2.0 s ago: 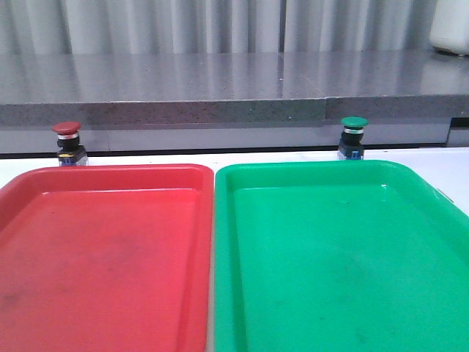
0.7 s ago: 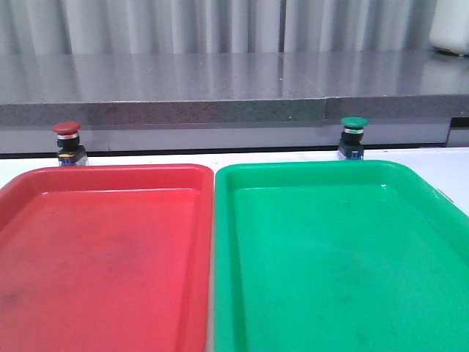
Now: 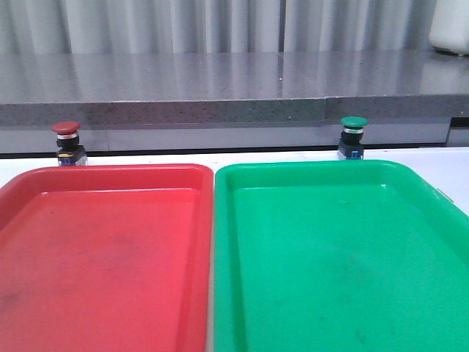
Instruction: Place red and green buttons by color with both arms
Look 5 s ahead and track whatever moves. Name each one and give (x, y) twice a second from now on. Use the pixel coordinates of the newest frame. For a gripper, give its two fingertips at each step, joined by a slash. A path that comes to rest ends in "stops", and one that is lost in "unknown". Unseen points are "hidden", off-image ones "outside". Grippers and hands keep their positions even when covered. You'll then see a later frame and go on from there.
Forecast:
red push button: (70, 144) (70, 144) (70, 144) (70, 144) (70, 144) (70, 144) (72, 144) (68, 179) (65, 215) (64, 227) (64, 227)
robot's left gripper: outside outside outside outside (47, 127)/(88, 126) (71, 148)/(108, 149) (82, 154)/(101, 155) (59, 102)/(80, 102) (68, 212)/(92, 216) (75, 242)/(103, 246) (68, 159)/(104, 162)

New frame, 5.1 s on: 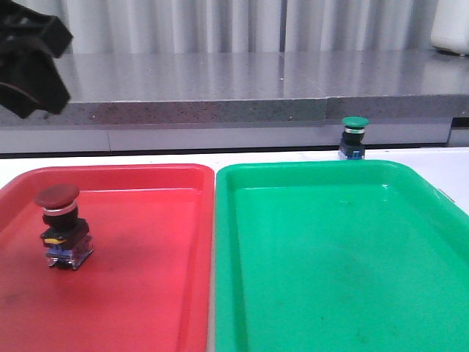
green push button: (353, 139) (353, 139) (353, 139) (353, 139) (353, 139) (353, 139) (353, 139) (353, 139) (354, 137) (361, 86) (359, 141)
robot's left gripper: (47, 138)/(65, 139) outside outside stops
robot's right gripper: outside outside outside outside outside (437, 46)/outside (333, 92)/(380, 91) (335, 132)/(378, 133) (343, 129)/(367, 129) (349, 48)/(376, 48) (344, 152)/(378, 149)

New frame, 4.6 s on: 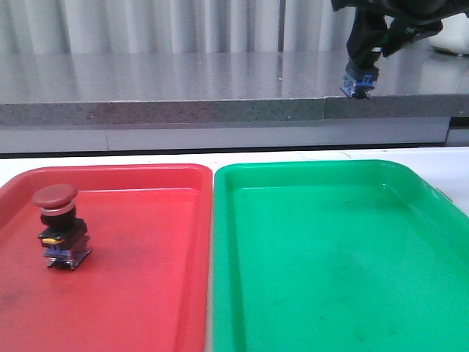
green push button: (363, 67) (357, 169) (355, 216) (355, 221) stops
robot's right gripper: (349, 47)/(378, 48) (341, 191)/(375, 185) (331, 221)/(371, 212) (338, 122)/(392, 118) outside outside stops

